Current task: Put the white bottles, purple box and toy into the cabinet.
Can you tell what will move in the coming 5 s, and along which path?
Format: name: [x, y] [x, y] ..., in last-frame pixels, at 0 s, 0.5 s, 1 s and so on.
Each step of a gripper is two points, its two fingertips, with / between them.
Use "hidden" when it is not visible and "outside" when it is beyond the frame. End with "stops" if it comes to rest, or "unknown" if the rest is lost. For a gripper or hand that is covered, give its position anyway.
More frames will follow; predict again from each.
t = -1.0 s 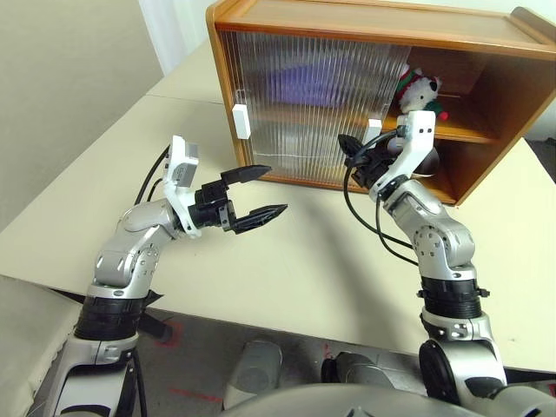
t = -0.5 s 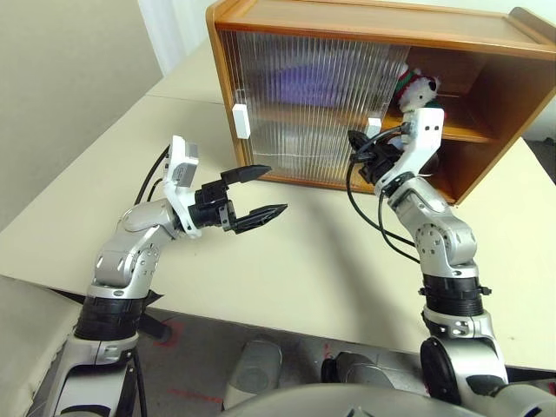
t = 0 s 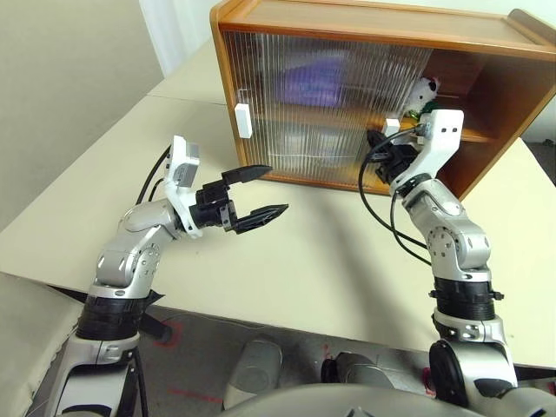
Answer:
ribbed glass sliding door: [334, 114] [353, 115] [368, 116] [383, 118] [401, 119] [423, 121] [435, 122] stops
left gripper: [273, 168]/[288, 205] [273, 167]/[289, 204] [273, 167]/[289, 204] [274, 165]/[289, 203] [274, 165]/[289, 203] [274, 166]/[290, 203] [274, 166]/[290, 203] [273, 166]/[288, 204] [209, 173]/[230, 199] [137, 182]/[169, 190] [115, 171]/[152, 175]
right gripper: [367, 132]/[370, 130] [385, 132]/[389, 130] [402, 133]/[405, 130] [417, 133]/[421, 130] [436, 134]/[439, 130] [463, 135]/[467, 131] [471, 136]/[475, 132] [437, 136]/[440, 134] [441, 202]/[454, 196] [513, 205]/[518, 204] [525, 204]/[528, 202]

